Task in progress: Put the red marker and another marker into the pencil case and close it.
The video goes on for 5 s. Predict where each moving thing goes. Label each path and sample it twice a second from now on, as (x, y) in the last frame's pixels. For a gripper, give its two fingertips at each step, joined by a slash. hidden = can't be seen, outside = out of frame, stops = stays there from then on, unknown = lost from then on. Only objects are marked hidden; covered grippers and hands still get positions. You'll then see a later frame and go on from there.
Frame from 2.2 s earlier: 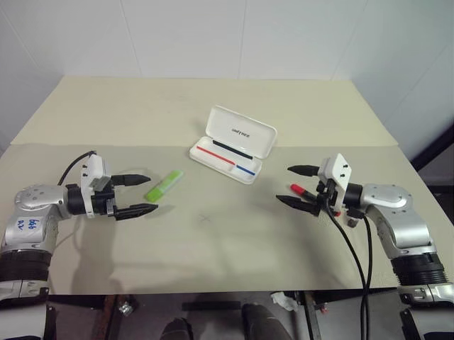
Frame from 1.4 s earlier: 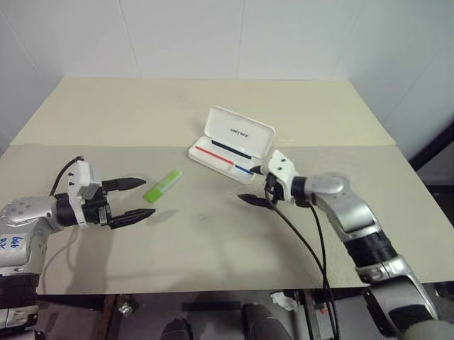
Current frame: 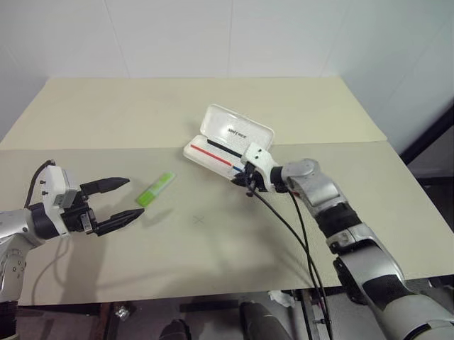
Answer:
white pencil case: (229, 144) (221, 168) (220, 190) (225, 192) (227, 191) stops
red and black marker: hidden hidden (311, 199) (311, 199) (311, 199) hidden (311, 199) (311, 200) (308, 202) (305, 205) (303, 188)
left gripper: (130, 180)/(144, 210) (130, 182)/(143, 211) (129, 186)/(141, 215) (129, 188)/(141, 218) (134, 186)/(145, 216) (146, 187)/(157, 218) (160, 190)/(168, 223) (162, 193)/(169, 226) (162, 195)/(169, 228) (162, 198)/(169, 230) (162, 194)/(170, 227)
right gripper: (235, 175)/(231, 181) (240, 202)/(237, 208) (245, 223)/(244, 229) (249, 217)/(250, 231) (250, 199)/(252, 230) (270, 181)/(266, 213) (298, 176)/(286, 201) (302, 185)/(289, 205) (296, 191)/(288, 204) (292, 196)/(288, 202) (291, 179)/(287, 185)

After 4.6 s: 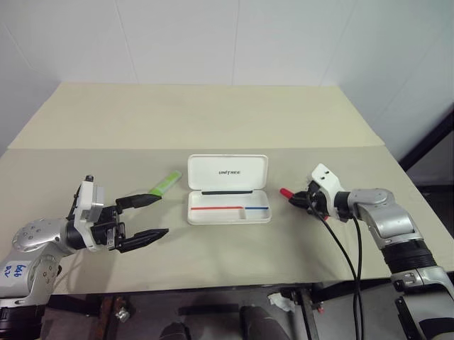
red and black marker: (305, 205) (302, 184) (283, 140) (261, 161) (239, 183) (226, 195) stops
left gripper: (162, 198)/(169, 230) (162, 193)/(170, 226) (162, 192)/(170, 225) (158, 194)/(166, 227) (154, 196)/(163, 228) (150, 195)/(161, 225) (146, 183)/(161, 209) (143, 171)/(162, 192) (146, 169)/(165, 186) (156, 173)/(171, 187) (165, 176)/(175, 183)
right gripper: (292, 195)/(288, 201) (291, 175)/(287, 181) (272, 130)/(267, 138) (249, 153)/(246, 162) (227, 176)/(225, 186) (216, 188)/(215, 200) (229, 180)/(228, 204) (243, 172)/(242, 207) (255, 173)/(253, 209) (260, 173)/(257, 207) (265, 172)/(260, 205)

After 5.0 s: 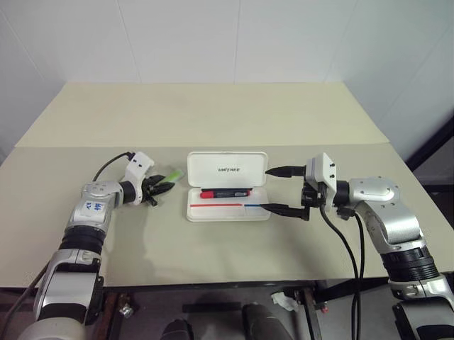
green highlighter: (166, 183) (155, 151) (194, 166) (219, 199) (220, 206) (221, 210) stops
left gripper: (165, 176)/(175, 183) (157, 145)/(167, 154) (196, 158)/(201, 174) (220, 191)/(224, 207) (223, 199)/(226, 213) (226, 204)/(229, 217) (230, 201)/(234, 223) (222, 188)/(227, 217) (199, 178)/(203, 210) (185, 178)/(188, 211) (185, 178)/(188, 210)
right gripper: (265, 172)/(260, 205) (270, 171)/(265, 204) (276, 176)/(272, 208) (292, 181)/(289, 212) (298, 181)/(293, 212) (301, 181)/(295, 211) (301, 179)/(295, 210) (307, 184)/(296, 211) (330, 187)/(310, 206) (350, 196)/(322, 205) (362, 205)/(331, 208)

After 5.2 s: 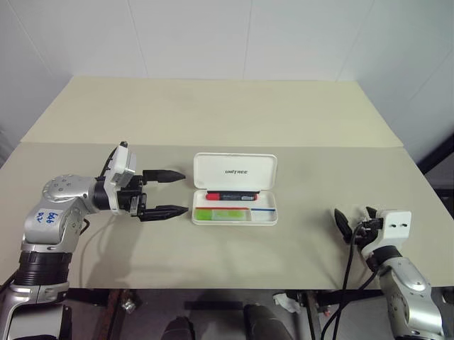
small grey and white eraser: (359, 219) (362, 225) (359, 220) (357, 215) (327, 189) (270, 191) (255, 200) (255, 207) (261, 218) stops
left gripper: (186, 176)/(189, 209) (186, 176)/(189, 209) (186, 175)/(189, 208) (186, 174)/(189, 207) (187, 173)/(191, 205) (185, 178)/(190, 210) (162, 186)/(169, 217) (159, 187)/(167, 218) (159, 183)/(167, 214) (158, 164)/(168, 194) (165, 146)/(169, 154)
right gripper: (366, 206)/(335, 208) (370, 213)/(340, 213) (361, 208)/(343, 208) (353, 203)/(345, 203) (319, 178)/(313, 181) (259, 185)/(255, 193) (241, 198)/(244, 203) (240, 198)/(242, 210) (246, 190)/(245, 217) (262, 172)/(259, 204) (275, 166)/(270, 197)

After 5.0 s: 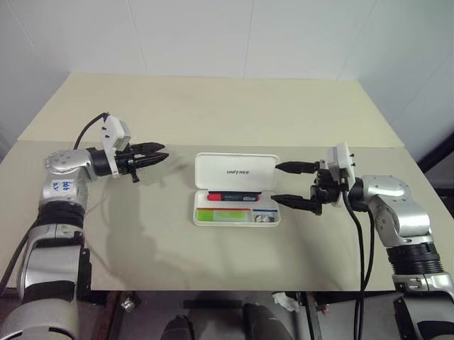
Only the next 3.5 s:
white pencil case: (237, 189) (238, 189) (238, 193) (238, 198) (237, 204) stops
left gripper: (165, 146)/(169, 154) (193, 152)/(192, 159) (206, 164)/(206, 170) (213, 180)/(214, 185) (220, 196)/(221, 200) (221, 187)/(222, 195) (198, 160)/(201, 185) (172, 157)/(178, 188)
right gripper: (275, 166)/(270, 197) (280, 165)/(276, 195) (291, 162)/(284, 192) (302, 159)/(296, 188) (313, 156)/(307, 185) (312, 155)/(306, 183) (310, 156)/(304, 183) (308, 155)/(302, 182)

